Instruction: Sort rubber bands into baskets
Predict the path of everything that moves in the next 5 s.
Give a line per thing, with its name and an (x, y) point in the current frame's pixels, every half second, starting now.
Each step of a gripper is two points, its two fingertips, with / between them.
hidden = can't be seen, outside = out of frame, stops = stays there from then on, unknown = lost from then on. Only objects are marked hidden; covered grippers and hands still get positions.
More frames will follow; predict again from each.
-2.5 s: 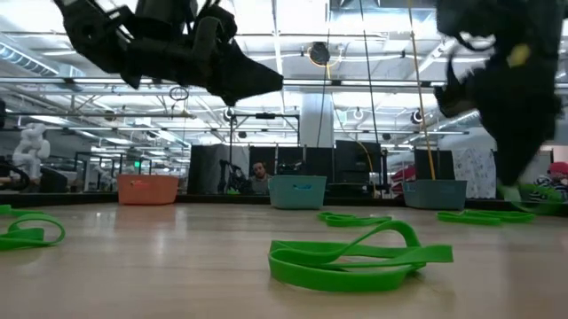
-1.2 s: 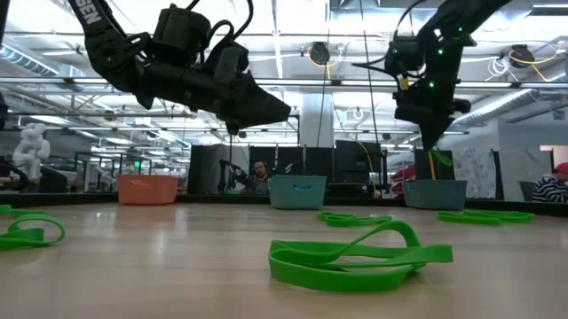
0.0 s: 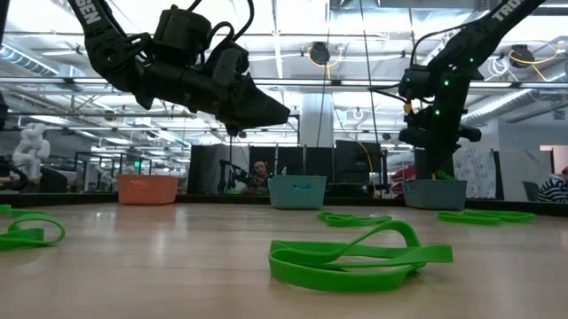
green rubber band: (350, 260) (350, 260) (350, 260) (350, 260) (350, 260) (350, 260) (350, 260) (370, 216) (374, 128) (357, 46) hidden
robot's left gripper: (287, 119)/(289, 113) (287, 120)/(289, 113) (282, 89)/(279, 80) (237, 65)/(233, 57) (226, 65)/(215, 58) (234, 61)/(223, 54) (234, 61)/(223, 54) (234, 61)/(223, 54) (234, 61)/(223, 54) (235, 62)/(225, 54) (202, 124)/(195, 121)
robot's right gripper: (431, 173)/(431, 173) (426, 174)/(434, 173) (410, 158)/(420, 162) (391, 129)/(395, 139) (404, 122)/(382, 137) (404, 186)/(362, 193) (408, 221)/(358, 231) (385, 225)/(377, 226) (343, 21)/(343, 22) (358, 59)/(358, 59) (409, 143)/(409, 143)

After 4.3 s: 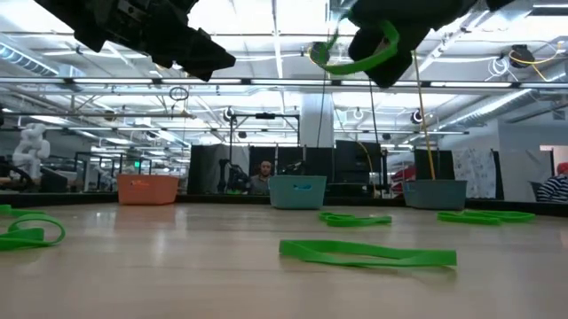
green rubber band: (357, 46) hidden (421, 164) (431, 172) hidden hidden hidden hidden hidden hidden hidden
robot's left gripper: (234, 61)/(223, 53) (208, 113)/(199, 107) (203, 136)/(198, 134) (206, 139)/(203, 139) (208, 124)/(209, 122) (202, 130)/(199, 127) (178, 139)/(172, 135) stops
robot's right gripper: (354, 16)/(354, 16) (388, 125)/(388, 125) (415, 149)/(415, 149) (426, 159)/(426, 159) (432, 178)/(432, 178) (426, 174)/(434, 171) (365, 129)/(371, 132) (309, 73)/(311, 82) (227, 67)/(225, 82) (288, 162)/(293, 163) (332, 195)/(338, 194)

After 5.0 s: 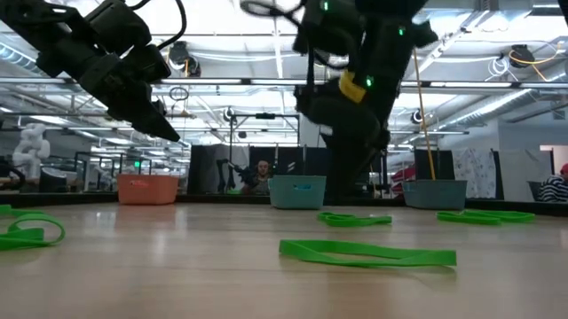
green rubber band: (338, 217) (351, 193) (364, 169) (377, 144) (411, 146) (430, 164) hidden hidden hidden hidden hidden
robot's left gripper: (178, 139)/(173, 134) (178, 139)/(173, 135) (178, 139)/(173, 135) (178, 139)/(173, 135) (178, 139)/(173, 135) (180, 137)/(175, 132) (199, 113)/(195, 107) (208, 93)/(205, 89) (208, 87)/(203, 82) (203, 86)/(197, 79) (202, 84)/(196, 77)
robot's right gripper: (332, 195)/(338, 194) (340, 220)/(345, 218) (342, 194)/(342, 194) (377, 132)/(377, 132) (413, 131)/(413, 131) (430, 161)/(430, 161) (434, 168)/(435, 168) (435, 169)/(441, 167) (435, 145)/(439, 145) (456, 142)/(456, 142) (493, 188)/(489, 186)

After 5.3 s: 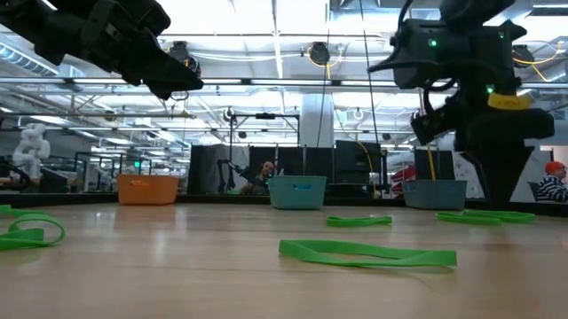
green rubber band: (501, 216) (500, 217) (493, 213) (466, 194) (439, 174) (429, 168) (430, 172) (435, 178) hidden hidden hidden
green rubber band: (484, 214) (482, 214) (480, 214) (475, 213) (471, 212) stops
robot's left gripper: (202, 85)/(196, 77) (202, 85)/(196, 77) (202, 85)/(196, 77) (202, 86)/(195, 79) (201, 93)/(196, 86) (197, 108)/(193, 103) (198, 98)/(195, 96) (185, 100)/(188, 101) (178, 115)/(181, 118) (178, 120)/(179, 122) (183, 105)/(180, 103)
robot's right gripper: (500, 208)/(496, 205) (502, 224)/(499, 222) (477, 204)/(477, 204) (449, 156)/(449, 156) (420, 151)/(420, 151) (424, 157)/(424, 157) (426, 160)/(426, 160) (427, 170)/(427, 170) (424, 171)/(429, 169) (409, 154)/(415, 153) (437, 125)/(438, 129)

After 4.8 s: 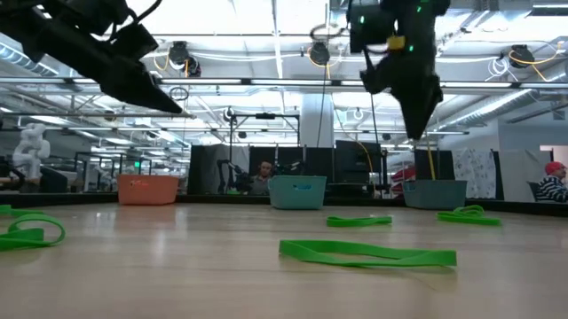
green rubber band: hidden hidden hidden hidden hidden hidden hidden (512, 164) (461, 160) hidden hidden
robot's left gripper: (182, 112)/(180, 112) (186, 98)/(183, 95) (183, 78)/(174, 71) (184, 71)/(175, 64) (184, 70)/(175, 63) (184, 70)/(175, 63) (184, 70)/(176, 63) (185, 70)/(176, 64) (185, 71)/(176, 64) (192, 64)/(184, 60) (195, 76)/(193, 74)
robot's right gripper: (413, 138)/(417, 139) (550, 97)/(539, 107) outside outside outside outside outside outside (425, 145)/(425, 145) (426, 148)/(426, 148) (431, 172)/(431, 172)

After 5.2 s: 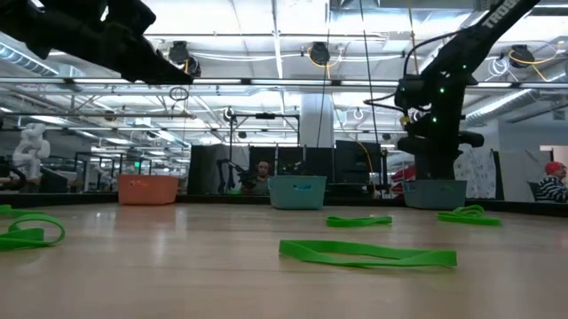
green rubber band: (469, 212) (469, 212) (469, 212) (469, 212) (469, 212) (461, 198) (451, 182) (442, 163) (433, 135) hidden hidden
robot's left gripper: (194, 81)/(191, 79) (191, 87)/(188, 84) (186, 96)/(182, 93) (181, 104)/(178, 101) stops
robot's right gripper: (434, 179)/(434, 179) (433, 182)/(443, 180) (398, 149)/(407, 150) (440, 158)/(445, 159) (478, 195)/(483, 196) (476, 213)/(482, 214) (474, 212)/(474, 212) (442, 155)/(442, 155) (436, 133)/(436, 133) (438, 163)/(438, 163) (445, 181)/(447, 179)

